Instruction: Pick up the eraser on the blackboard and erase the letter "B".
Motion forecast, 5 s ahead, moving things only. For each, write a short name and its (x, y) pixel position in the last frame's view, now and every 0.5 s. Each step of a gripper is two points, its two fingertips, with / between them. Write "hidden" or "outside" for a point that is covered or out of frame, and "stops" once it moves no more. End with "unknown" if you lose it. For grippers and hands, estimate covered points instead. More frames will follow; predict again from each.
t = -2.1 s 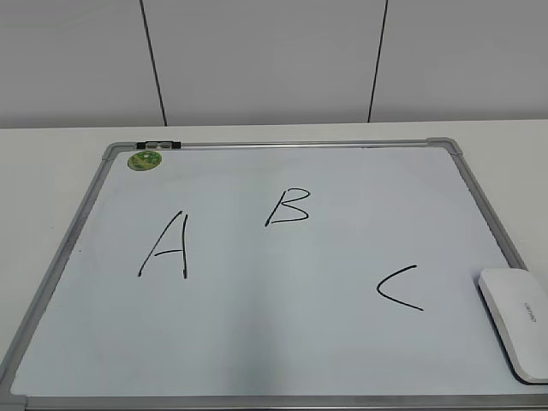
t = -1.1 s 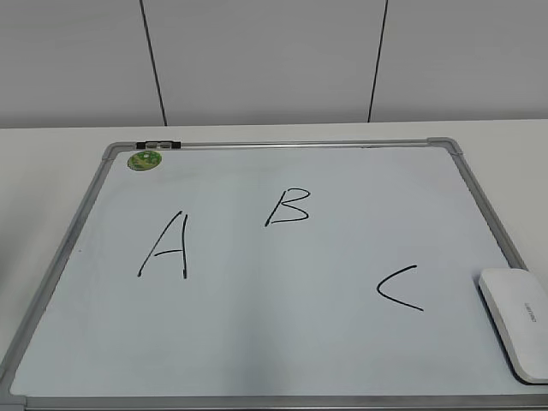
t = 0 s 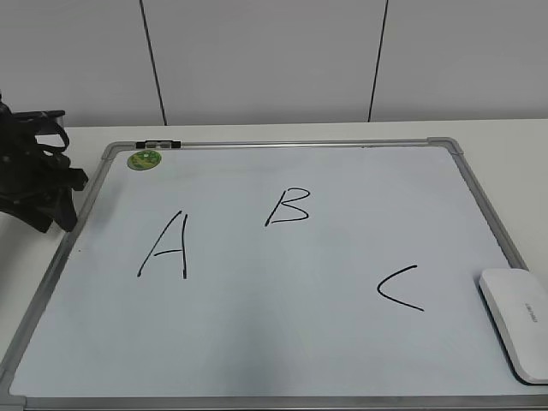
white eraser: (520, 325) (520, 325) (520, 325) (520, 325) (520, 325) (520, 325) (520, 325) (520, 325) (520, 324) (494, 268) (404, 216)
robot's left gripper: (68, 211)/(90, 210) (73, 215)/(93, 215) (78, 221)/(93, 220) (84, 220)/(89, 220) stops
robot's right gripper: outside outside outside outside outside outside (523, 323)/outside (498, 318)/outside (499, 325)/(542, 321) (486, 267)/(528, 261) (358, 205)/(392, 192)

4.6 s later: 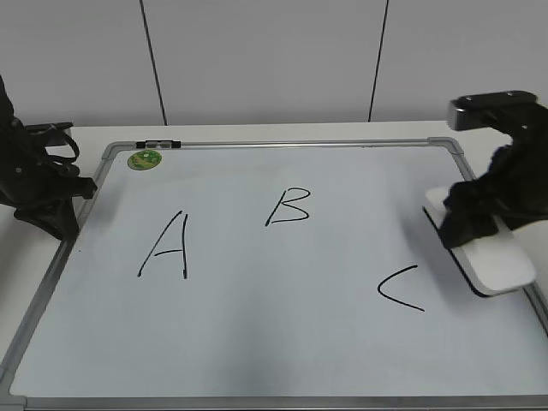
white eraser: (479, 241) (375, 206) (333, 195) (295, 205) (255, 223) (303, 200) (360, 173) (437, 192) (493, 210) (483, 225) (480, 227)
robot's right gripper: (448, 243)/(489, 233) (340, 198)/(373, 187) (306, 196)/(333, 185) (286, 204)/(311, 190) (232, 230)/(257, 209) (288, 203)/(314, 188) (339, 175)/(367, 160) (435, 166)/(471, 158) (464, 206)/(504, 205) (455, 221)/(493, 221) (452, 205)/(498, 205)

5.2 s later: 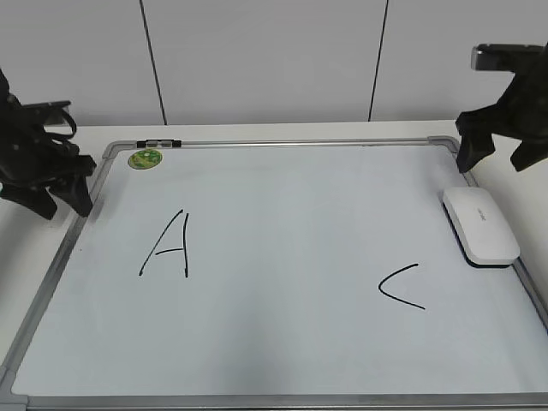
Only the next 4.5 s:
robot's left gripper: (73, 201)/(103, 199) (13, 71)/(56, 68) outside outside stops
robot's right gripper: (460, 171)/(507, 170) (523, 94)/outside outside outside stops

